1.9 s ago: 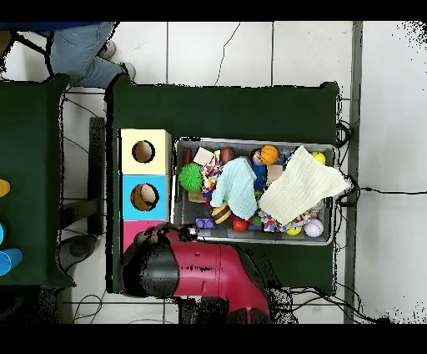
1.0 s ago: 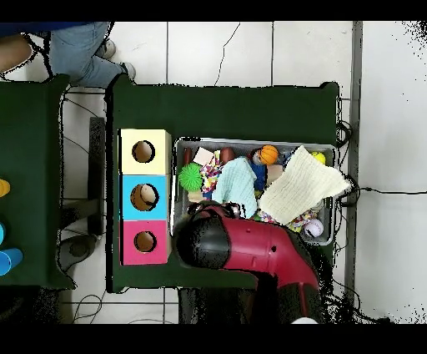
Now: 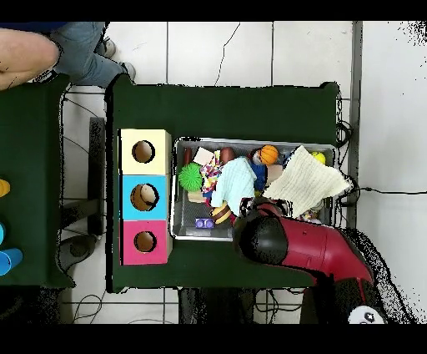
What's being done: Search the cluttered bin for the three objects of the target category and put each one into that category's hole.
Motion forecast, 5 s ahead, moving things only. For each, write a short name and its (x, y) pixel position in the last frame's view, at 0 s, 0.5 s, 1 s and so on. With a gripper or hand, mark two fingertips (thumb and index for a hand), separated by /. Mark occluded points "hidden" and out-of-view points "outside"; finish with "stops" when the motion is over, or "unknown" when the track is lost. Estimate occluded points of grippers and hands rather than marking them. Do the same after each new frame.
light blue cloth: (236, 186) (236, 186) (236, 186) (236, 186) (236, 186) (235, 184) (233, 181) (225, 180) (216, 186) (209, 193) (212, 194)
pink plate: hidden hidden hidden hidden (0, 159) (1, 164) (3, 168) hidden hidden hidden hidden
human hand: outside outside outside outside (1, 141)/(6, 153) (2, 143)/(12, 159) (2, 144)/(16, 158) outside outside outside outside
gripper: (260, 197)/(275, 198) (250, 197)/(264, 196) (234, 199)/(247, 198) (232, 202)/(245, 201) (240, 198)/(249, 197) (246, 196)/(246, 196) (236, 194)/(236, 194) (209, 193)/(209, 193) (191, 199)/(191, 199) (177, 207)/(177, 207) (189, 212)/(189, 212)

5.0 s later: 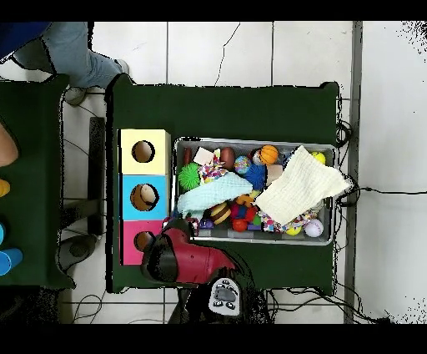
gripper: (189, 212)/(189, 212) (193, 219)/(195, 219) (193, 218)/(205, 219) (185, 221)/(198, 222) (178, 226)/(192, 228) (190, 214)/(204, 215) (213, 206)/(226, 208) (233, 199)/(246, 203) (234, 202)/(247, 207) (235, 209)/(247, 213) (238, 214)/(250, 218)

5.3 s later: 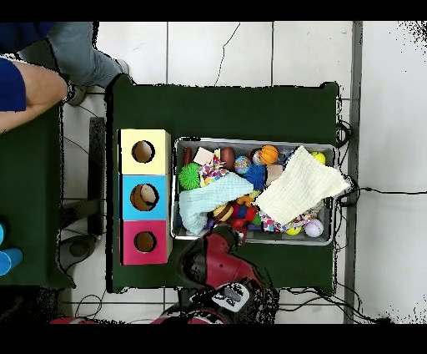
human hand: outside (0, 183)/(2, 195) (0, 159)/(1, 174) (0, 164)/(0, 174) outside outside outside outside outside outside outside
gripper: (237, 218)/(249, 221) (237, 217)/(249, 220) (226, 203)/(238, 206) (223, 195)/(235, 198) (223, 193)/(235, 196) (223, 177)/(235, 180) (220, 157)/(234, 160) (230, 163)/(243, 167) (228, 185)/(240, 191) (224, 200)/(235, 207) (231, 199)/(231, 199)

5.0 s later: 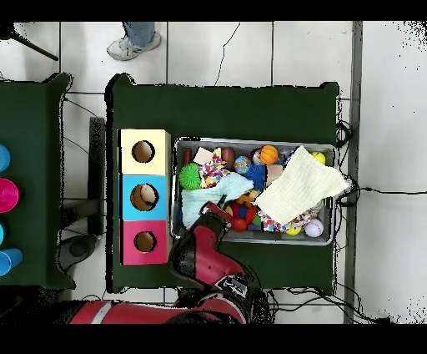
light blue cloth: (211, 198) (207, 198) (201, 204) (197, 202) (199, 198) (197, 197) (193, 199) (190, 203) stops
gripper: (231, 198)/(231, 199) (220, 196)/(220, 196) (196, 196)/(196, 196) (192, 193)/(192, 193) (205, 185)/(205, 185) (186, 185)/(198, 190) (185, 185)/(197, 190) (177, 199)/(189, 204) (178, 201)/(191, 207) (184, 193)/(197, 199) (216, 182)/(229, 188)

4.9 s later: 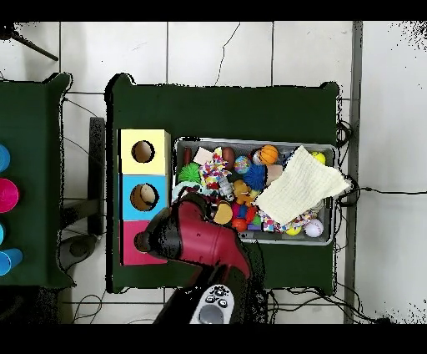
gripper: (207, 185)/(220, 190) (243, 181)/(256, 187) (240, 185)/(252, 189) (230, 188)/(242, 192) (229, 187)/(241, 190) (232, 184)/(244, 187) (235, 184)/(247, 188) (237, 183)/(249, 186) (236, 183)/(248, 187) (242, 181)/(254, 186) (246, 187)/(258, 192)

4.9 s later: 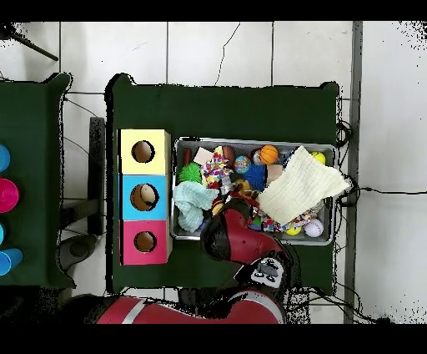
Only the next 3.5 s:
gripper: (246, 187)/(258, 192) (242, 188)/(254, 193) (235, 190)/(247, 194) (238, 191)/(250, 196) (240, 191)/(251, 196) (238, 188)/(250, 193) (235, 186)/(247, 191) (236, 185)/(247, 190)

